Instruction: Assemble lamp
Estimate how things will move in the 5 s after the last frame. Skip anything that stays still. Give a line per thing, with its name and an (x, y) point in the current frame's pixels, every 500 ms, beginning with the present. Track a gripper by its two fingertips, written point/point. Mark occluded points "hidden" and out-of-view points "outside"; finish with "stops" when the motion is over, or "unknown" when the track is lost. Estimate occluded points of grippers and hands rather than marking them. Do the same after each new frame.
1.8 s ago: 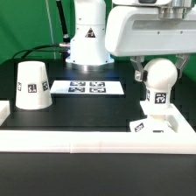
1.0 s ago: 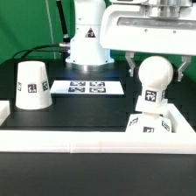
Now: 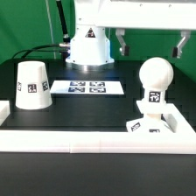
gripper: (129, 55)/(170, 57) (126, 53)/(167, 54) (112, 51)/(151, 52) (58, 58)/(95, 59) (57, 61)/(94, 63) (49, 57)/(83, 58) (34, 57)/(66, 59) (35, 58)/(67, 60) (36, 63)/(65, 64) (33, 68)/(62, 70) (38, 70)/(57, 72)

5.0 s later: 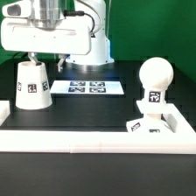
white lamp shade: (33, 86) (34, 84) (42, 76) (60, 58) (74, 44) (78, 42) (99, 31) (117, 27) (136, 24) (144, 27) (153, 34)
gripper: (38, 70)/(57, 72) (46, 71)/(48, 71) (51, 67)/(53, 67) (71, 47)/(72, 47) (88, 27)/(91, 27) (88, 28)/(90, 27) (115, 10)/(118, 10) outside (161, 0)/(163, 0) (163, 3)/(166, 3) (179, 11)/(181, 11)

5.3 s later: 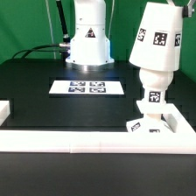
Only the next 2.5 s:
white lamp shade: (159, 39) (159, 53) (159, 68) (159, 77) (159, 82) (158, 87)
gripper: (180, 18)/(183, 17) (181, 35)/(184, 35) (181, 50)/(183, 50) (180, 54)/(182, 54) (158, 48)/(194, 48) (153, 40)/(193, 40)

